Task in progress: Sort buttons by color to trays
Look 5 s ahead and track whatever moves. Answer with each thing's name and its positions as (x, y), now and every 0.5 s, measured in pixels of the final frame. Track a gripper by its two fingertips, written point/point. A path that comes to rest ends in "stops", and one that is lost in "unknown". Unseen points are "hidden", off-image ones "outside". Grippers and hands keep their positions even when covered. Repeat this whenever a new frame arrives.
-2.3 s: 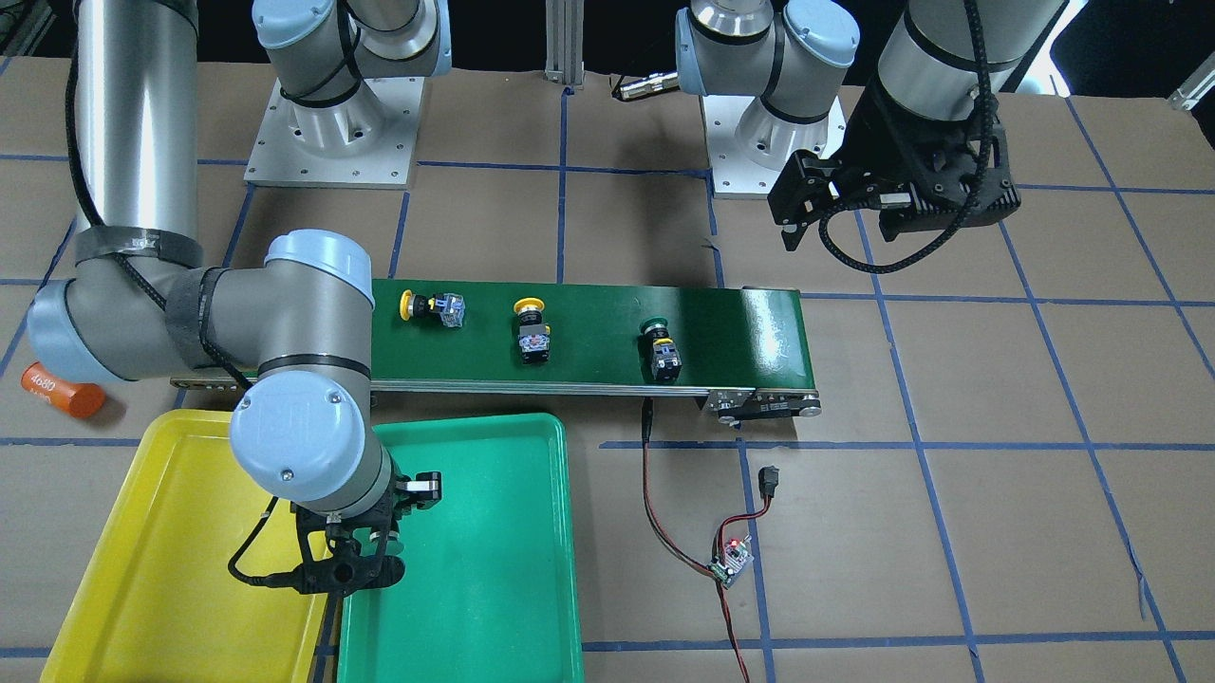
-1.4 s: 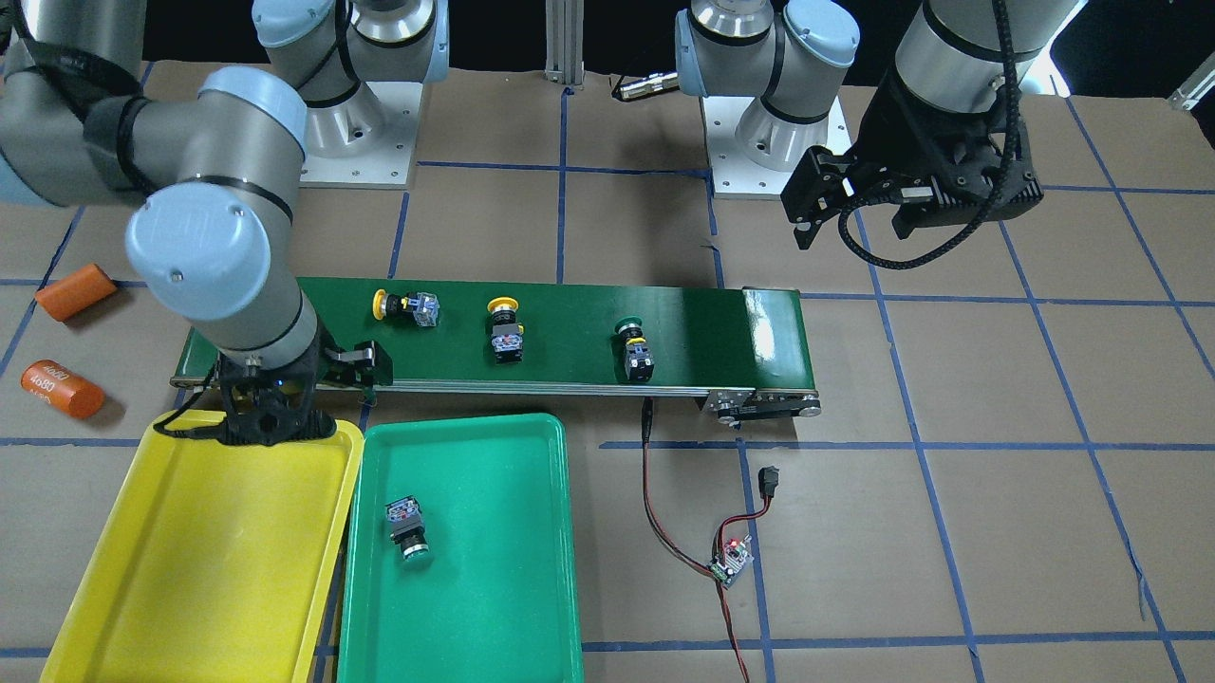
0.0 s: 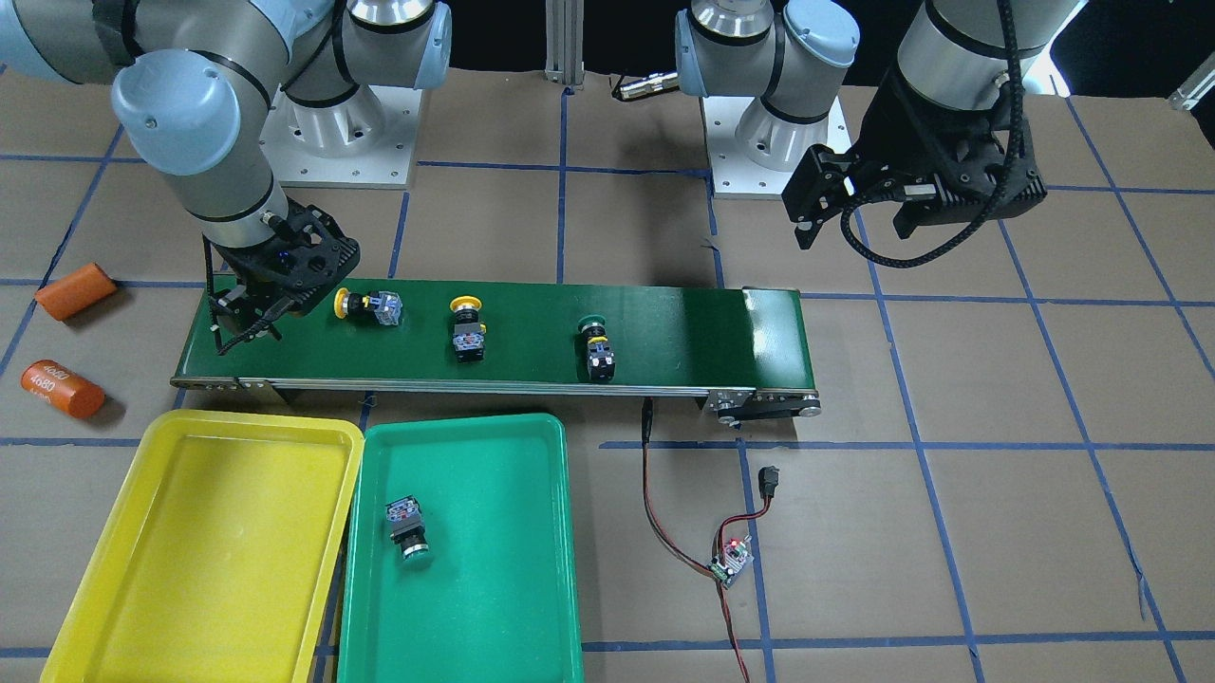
yellow-capped push button: (368, 305) (354, 305) (341, 305) (320, 315) (298, 328) (276, 343) (244, 419) (212, 496) (206, 508) stops
yellow-capped push button: (467, 328) (453, 328) (441, 328) (428, 328) (414, 327) (400, 326) (387, 325) (374, 325) (361, 325) (347, 326) (334, 326)
green-capped push button: (596, 349) (582, 349) (568, 348) (556, 347) (543, 346) (531, 345) (517, 345) (503, 345) (490, 345) (476, 344) (462, 343)
robot's right gripper: (334, 282)/(281, 335) (336, 250)/(304, 312) (350, 256)/(327, 317) (354, 269)/(338, 323) (333, 290)/(326, 317) (287, 341)/(279, 363) (219, 473)/(207, 499) (222, 457)/(199, 513) (272, 367)/(220, 428) (346, 312)/(275, 343) (365, 295)/(302, 314)

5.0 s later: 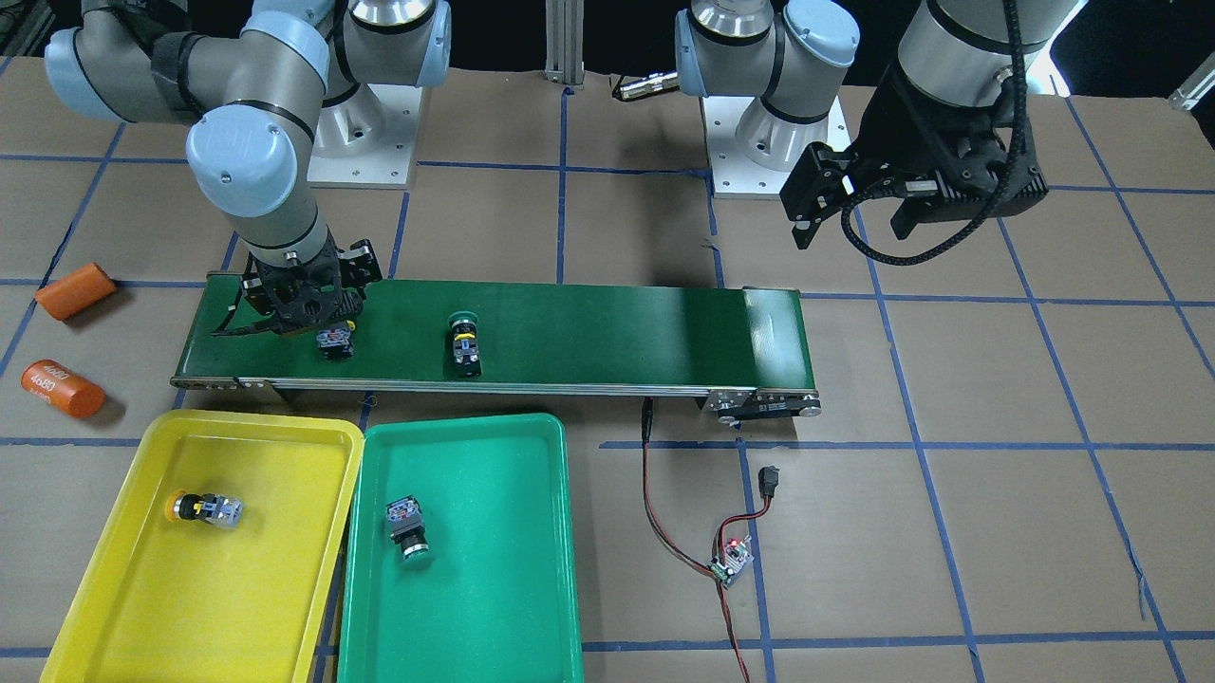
yellow-capped push button: (334, 326) (327, 326) hidden hidden (249, 508) stops
green-capped push button: (463, 343) (451, 343) (437, 343) (422, 343) (408, 343) (394, 343) (386, 359) (383, 391) (398, 435) (445, 495) (438, 483)
robot's right gripper: (364, 295)/(300, 315) (359, 299)/(321, 311) (331, 329)/(300, 340) (292, 441)/(257, 455) (306, 424)/(229, 459) (374, 331)/(302, 356) (425, 313)/(363, 333) (408, 334)/(378, 343) (424, 413)/(391, 425) (473, 437)/(426, 460) (459, 389)/(384, 433)

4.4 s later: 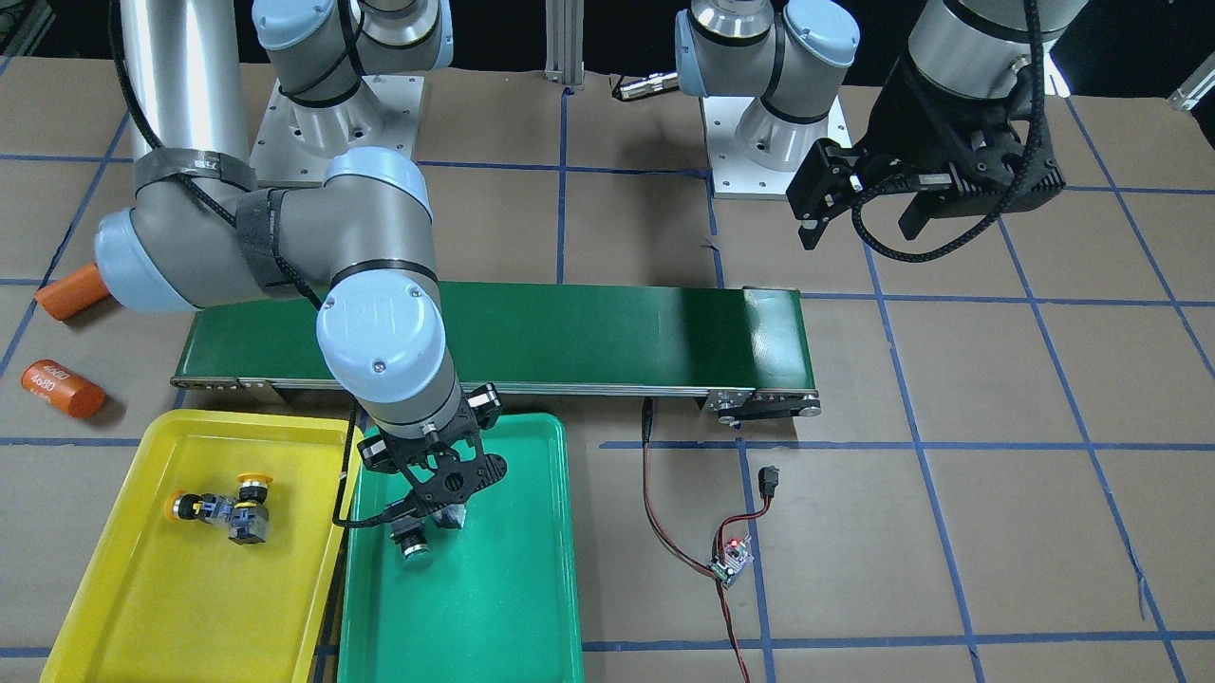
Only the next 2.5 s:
green-capped push button: (446, 497) (439, 485) (433, 474) stops
robot's right gripper: (468, 440)/(429, 458) (468, 406)/(394, 448) (411, 280)/(326, 325) (375, 203)/(274, 222) (369, 184)/(266, 192) (367, 192)/(267, 188)

